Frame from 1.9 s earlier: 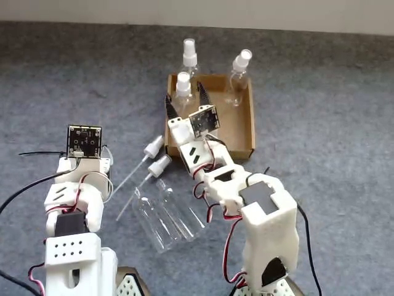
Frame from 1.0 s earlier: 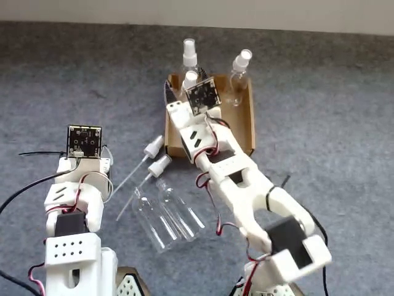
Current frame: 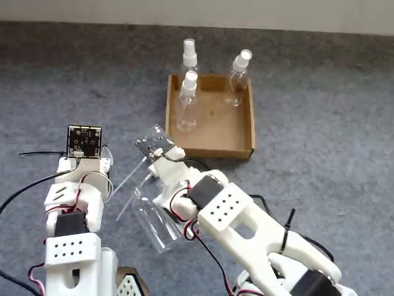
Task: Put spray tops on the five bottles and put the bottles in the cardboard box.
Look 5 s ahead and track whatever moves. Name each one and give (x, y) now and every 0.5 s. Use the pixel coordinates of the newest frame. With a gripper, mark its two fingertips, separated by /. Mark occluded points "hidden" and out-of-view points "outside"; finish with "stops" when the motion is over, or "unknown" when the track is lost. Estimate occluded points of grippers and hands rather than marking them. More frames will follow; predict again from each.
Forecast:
clear plastic bottle: (181, 210) (181, 210) (196, 214) (244, 218) hidden hidden hidden hidden hidden hidden hidden
left gripper: (77, 170)/(106, 165) (77, 170)/(106, 165) (77, 171)/(106, 166) (77, 171)/(106, 166) (77, 171)/(106, 166) (77, 171)/(106, 166) (77, 171)/(106, 166) (77, 171)/(106, 166) (76, 170)/(105, 165) (75, 152)/(104, 152) (88, 140)/(116, 146)
right gripper: (164, 208)/(191, 193) (166, 209)/(189, 196) (183, 215)/(203, 203) (230, 214)/(251, 204) (286, 205)/(309, 204) (301, 203)/(323, 205) (298, 199)/(320, 201) (297, 198)/(318, 199) (295, 198)/(317, 200) (286, 187)/(308, 185) (272, 181)/(295, 174)

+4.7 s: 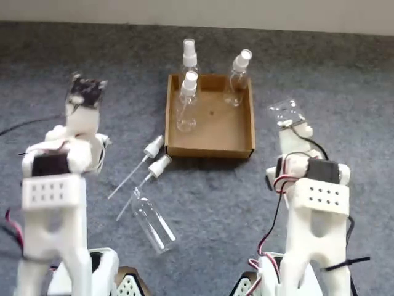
clear plastic bottle: hidden hidden hidden (259, 184) (259, 184) (252, 181) (216, 169) (203, 166) (206, 167) (211, 165) (215, 164)
white spray top with tube: (142, 160) (142, 160) (142, 160) (136, 157) (120, 149) (96, 136) (106, 109) (158, 87) (206, 80) (211, 92) (215, 113)
left gripper: (74, 141)/(103, 144) (98, 140)/(124, 147) (122, 139)/(145, 150) (135, 138)/(152, 149) (125, 134)/(136, 142) (102, 116)/(116, 123) (106, 95)/(127, 101) (151, 73)/(177, 83) (198, 66)/(224, 79) (204, 79)/(227, 90) (209, 103)/(229, 112)
right gripper: (280, 180)/(303, 175) (267, 181)/(290, 174) (254, 183)/(276, 173) (246, 184)/(268, 172) (246, 184)/(268, 172) (238, 181)/(261, 169) (199, 167)/(225, 153) (184, 162)/(211, 146) (187, 161)/(212, 145) (191, 159)/(217, 143) (195, 157)/(221, 141)

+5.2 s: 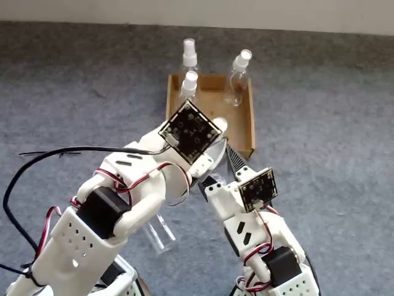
clear plastic bottle: (215, 164) (214, 164) (213, 164) (216, 163) (216, 163) (213, 163) (259, 128) (251, 101) (247, 97) (243, 99) (239, 101)
white spray top with tube: (215, 137) (209, 142) (212, 144) (213, 144) (214, 144) (211, 142) (263, 117) (256, 83) (251, 78) (246, 79) (241, 80)
left gripper: (209, 129)/(227, 139) (195, 115)/(224, 135) (176, 102)/(210, 121) (189, 112)/(208, 121) (193, 108)/(212, 117) (165, 104)/(189, 115) (105, 111)/(132, 115) (107, 134)/(134, 138) (108, 140)/(135, 144) (109, 142)/(135, 146) (109, 144)/(135, 148)
right gripper: (195, 157)/(222, 141) (195, 156)/(223, 141) (194, 155)/(223, 141) (195, 155)/(225, 141) (196, 155)/(225, 142) (195, 155)/(223, 142) (240, 115)/(278, 109) (236, 89)/(271, 84) (232, 85)/(264, 82) (228, 87)/(257, 85) (225, 89)/(251, 88)

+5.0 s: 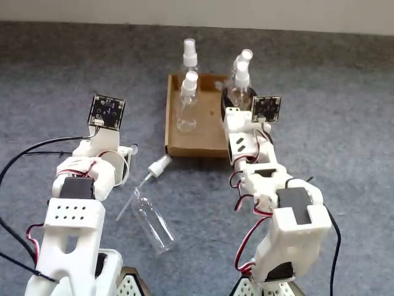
clear plastic bottle: (239, 101) (242, 101) (244, 105) (244, 108) (245, 107) (235, 113) (225, 118) (220, 120) stops
white spray top with tube: (241, 80) (246, 81) (249, 86) (249, 88) (254, 85) (256, 89) (258, 93) stops
right gripper: (225, 89)/(251, 88) (228, 89)/(256, 86) (230, 89)/(259, 87) (228, 95)/(263, 94) (228, 93)/(272, 90) (230, 95)/(274, 92) (233, 96)/(277, 93) (229, 102)/(272, 104) (222, 105)/(260, 117) (218, 106)/(250, 123) (218, 105)/(246, 123)

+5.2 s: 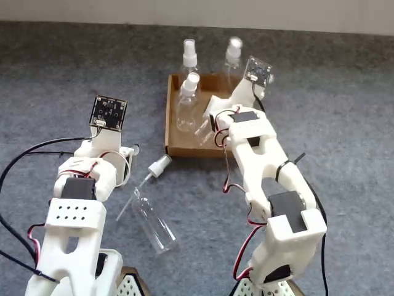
clear plastic bottle: (219, 120) (220, 124) (223, 125) (224, 125) (224, 125) (224, 125) (225, 125) (225, 125) (225, 125) (226, 124) (239, 116)
white spray top with tube: (255, 91) (249, 86) (250, 84) (251, 81) (251, 81) (251, 81) (251, 81) (252, 81) (252, 81) (253, 81) (261, 80)
clear bottle with white spray top: (231, 68) (209, 86) (206, 102) (203, 110) (203, 110) (203, 110) (203, 110) (203, 111) stops
right gripper: (219, 105)/(245, 122) (223, 103)/(249, 119) (238, 99)/(265, 117) (252, 97)/(282, 117) (238, 105)/(269, 120) (214, 114)/(245, 125) (216, 114)/(241, 126) (218, 113)/(239, 126) (218, 113)/(238, 125) (219, 113)/(238, 124) (233, 105)/(251, 117)

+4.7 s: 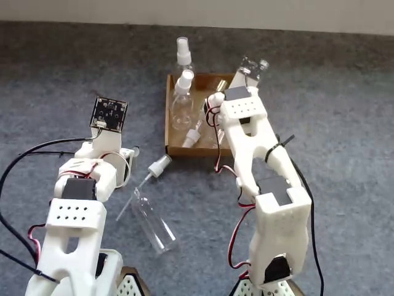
clear plastic bottle: (226, 124) (248, 111) (274, 122) (295, 152) (298, 158) stops
white spray top with tube: (254, 81) (266, 80) (280, 84) (288, 93) stops
clear bottle with white spray top: (206, 112) (206, 112) (206, 112) (206, 112) (206, 112) (206, 112) (206, 112) (206, 112) (206, 112) (212, 112) (219, 113)
right gripper: (219, 113)/(238, 123) (242, 100)/(260, 112) (267, 109)/(286, 118) (283, 137)/(307, 139) (266, 125)/(300, 125) (225, 103)/(262, 107) (200, 94)/(232, 101) (199, 97)/(225, 102) (201, 97)/(223, 103) (209, 97)/(231, 103) (217, 96)/(238, 104)

